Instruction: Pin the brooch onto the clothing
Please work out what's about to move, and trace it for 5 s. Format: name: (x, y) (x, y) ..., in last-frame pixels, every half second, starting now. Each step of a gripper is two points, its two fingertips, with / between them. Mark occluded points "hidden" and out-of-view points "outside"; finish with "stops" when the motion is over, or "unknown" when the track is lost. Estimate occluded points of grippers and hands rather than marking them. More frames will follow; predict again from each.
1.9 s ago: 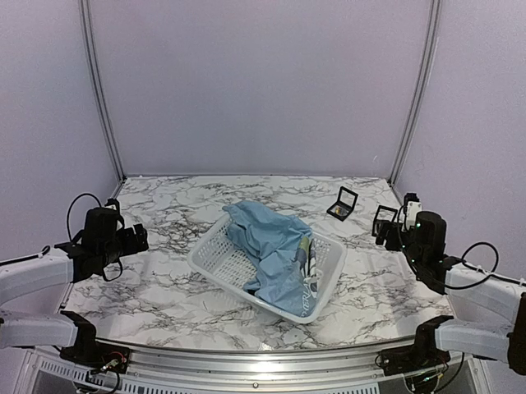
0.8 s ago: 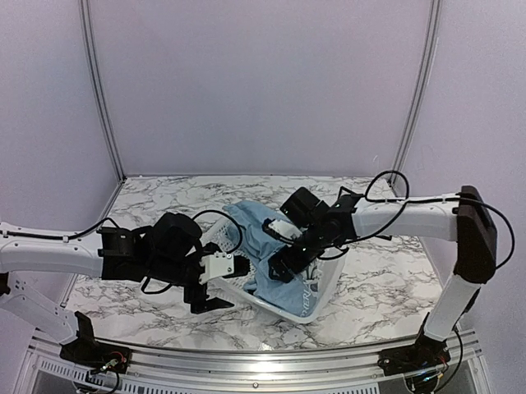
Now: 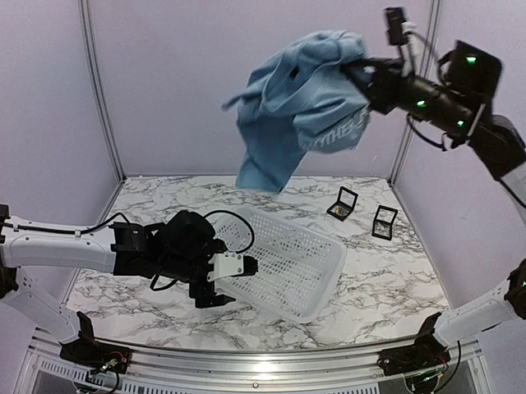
light blue printed T-shirt: (298, 103) (357, 117) (353, 121) (346, 134) (313, 194) (280, 256) (258, 295) (259, 295) (251, 268) (221, 186) (204, 203)
white plastic basket: (267, 264) (270, 263) (190, 205) (122, 196) stops
robot's left gripper: (232, 261)/(233, 300) (242, 280)/(242, 297) (204, 215)/(206, 216) (147, 188)/(149, 189) (127, 186)/(153, 188) (105, 129)/(137, 126) (171, 230)/(198, 252) (210, 293)/(214, 309) (207, 281)/(208, 282) (178, 114)/(178, 114) (197, 143)/(198, 143)
robot's right gripper: (335, 69)/(335, 69) (355, 65)/(356, 65) (362, 71)/(363, 71) (353, 83)/(354, 83) (339, 92)/(340, 92) (243, 206)/(245, 189) (307, 210)/(323, 201) (308, 329)/(326, 315) (306, 312)/(307, 312) (283, 120)/(283, 120) (298, 143)/(298, 143)

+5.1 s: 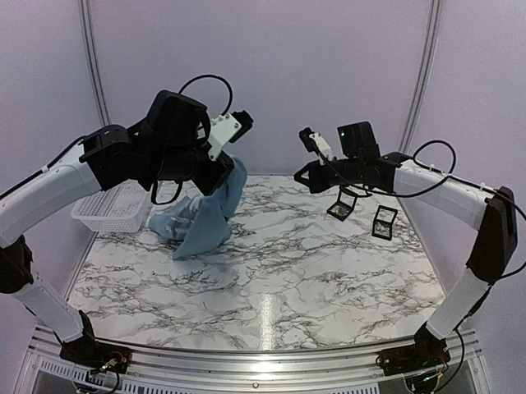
light blue printed T-shirt: (200, 212) (257, 297) (247, 298) (248, 298) (254, 288) (263, 259) (269, 244) (271, 257) (272, 269) (271, 268) (236, 245)
robot's left gripper: (229, 163)/(230, 164) (227, 329)/(235, 357) (179, 224)/(208, 235) (190, 246)/(212, 253) (210, 218)/(210, 218) (228, 102)/(228, 102) (237, 131)/(251, 140) (237, 158)/(258, 185) (267, 316)/(262, 346) (255, 295)/(255, 295) (161, 234)/(167, 236)
robot's right gripper: (296, 177)/(296, 177) (296, 229)/(300, 226) (263, 267)/(281, 251) (268, 289)/(271, 287) (265, 269)/(265, 269) (259, 226)/(259, 226) (246, 219)/(259, 214) (278, 195)/(302, 188) (304, 252)/(322, 245) (308, 256)/(326, 249) (303, 253)/(319, 244)

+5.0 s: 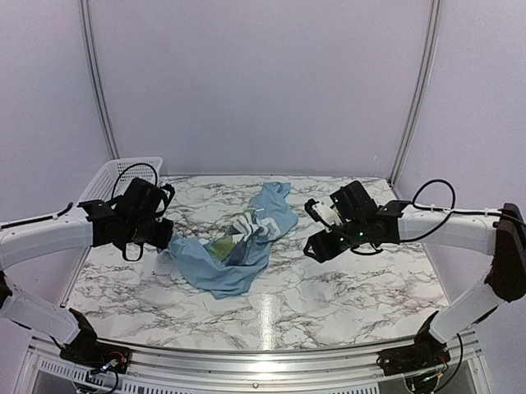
light blue printed T-shirt: (236, 245) (239, 245) (239, 245) (238, 245) (242, 243) (248, 241) (247, 223) (255, 216) (261, 209) (261, 212) (261, 214)
robot's left gripper: (165, 229)/(167, 230) (186, 255)/(204, 279) (202, 276)/(213, 304) (203, 280)/(203, 281) (205, 254)/(205, 254) (221, 246)/(221, 246) (237, 184)/(237, 184) (254, 120)/(254, 120) (256, 101)/(256, 101) (259, 104)/(259, 104) (260, 107)/(260, 107)
robot's right gripper: (304, 252)/(320, 243) (272, 264)/(286, 255) (256, 256)/(267, 251) (262, 252)/(262, 252) (292, 203)/(292, 203) (294, 253)/(294, 253) (288, 261)/(289, 244) (286, 264)/(292, 236) (288, 280)/(295, 256) (284, 241)/(298, 225) (281, 239)/(286, 233)

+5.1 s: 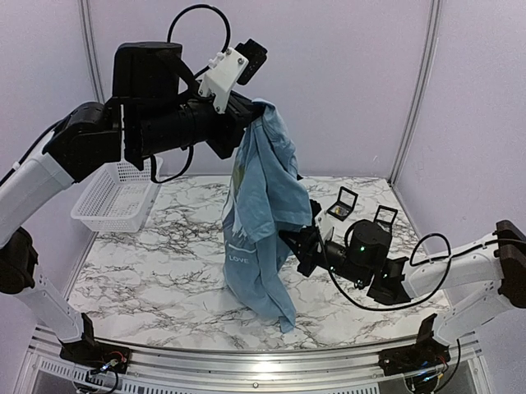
light blue printed T-shirt: (261, 215) (263, 226) (268, 245) (254, 170) (243, 142) (242, 227) (240, 240) (240, 240) (244, 242) (251, 246) (251, 246)
robot's left gripper: (260, 110)/(260, 110) (231, 126)/(231, 126) (212, 187)/(212, 187) (194, 61)/(194, 61) (192, 116)/(192, 116) (192, 275)/(193, 276) (184, 266)/(203, 293) (149, 254)/(160, 256) (146, 266)/(156, 269) (144, 257)/(157, 262) (157, 245)/(173, 249)
robot's right gripper: (280, 233)/(281, 232) (311, 210)/(311, 210) (329, 207)/(329, 207) (307, 101)/(307, 101) (312, 127)/(312, 127) (300, 275)/(300, 275) (303, 292)/(305, 273) (313, 248)/(313, 248) (329, 257)/(329, 257) (353, 258)/(353, 258) (295, 245)/(300, 241)

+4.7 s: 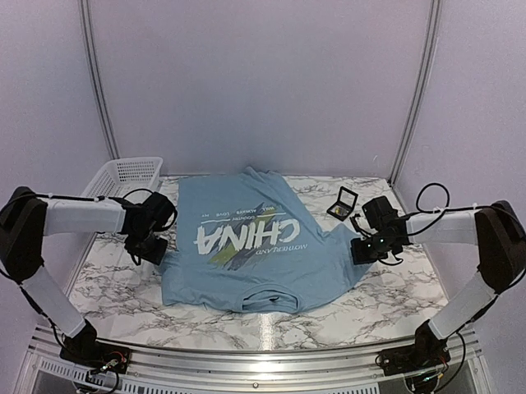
light blue printed T-shirt: (251, 246) (251, 246) (251, 246) (254, 248) (256, 248) (257, 247) (262, 244) stops
robot's left gripper: (143, 251)/(158, 257) (147, 267)/(164, 268) (150, 295)/(167, 292) (177, 296)/(178, 296) (187, 280)/(187, 280) (186, 282)/(186, 282) (207, 240)/(216, 243) (194, 207)/(211, 215) (205, 262)/(209, 265) (204, 264)/(209, 268) (196, 261)/(196, 261)
robot's right gripper: (353, 257)/(353, 257) (223, 285)/(231, 267) (211, 313)/(216, 292) (222, 304)/(224, 287) (232, 267)/(239, 260) (235, 263)/(248, 264) (242, 261)/(257, 262) (249, 262)/(265, 263) stops

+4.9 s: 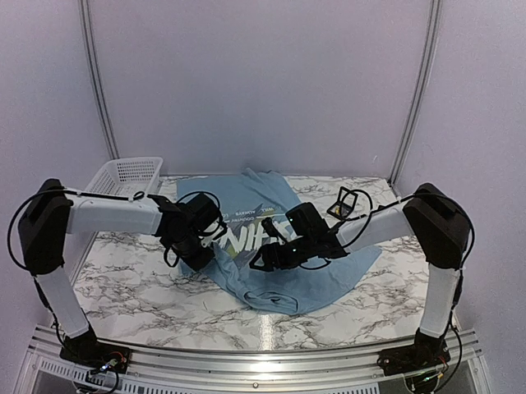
light blue printed T-shirt: (262, 244) (258, 245) (248, 254) (246, 256) (246, 260) (246, 264) (245, 269) (246, 280) (247, 283) (248, 281) (251, 277)
robot's left gripper: (200, 262)/(200, 262) (165, 292)/(165, 292) (121, 314)/(134, 322) (176, 272)/(186, 277) (184, 286)/(192, 289) (209, 292)/(217, 299) (235, 318)/(240, 325) (223, 350)/(232, 364) (180, 240)/(198, 244) (162, 238)/(178, 243) (164, 227)/(179, 234)
robot's right gripper: (252, 265)/(268, 263) (257, 268)/(274, 264) (274, 258)/(292, 252) (296, 273)/(296, 273) (302, 317)/(302, 316) (297, 286)/(297, 286) (322, 286)/(322, 286) (330, 306)/(330, 306) (285, 210)/(285, 210) (280, 212)/(280, 212) (286, 203)/(286, 203)

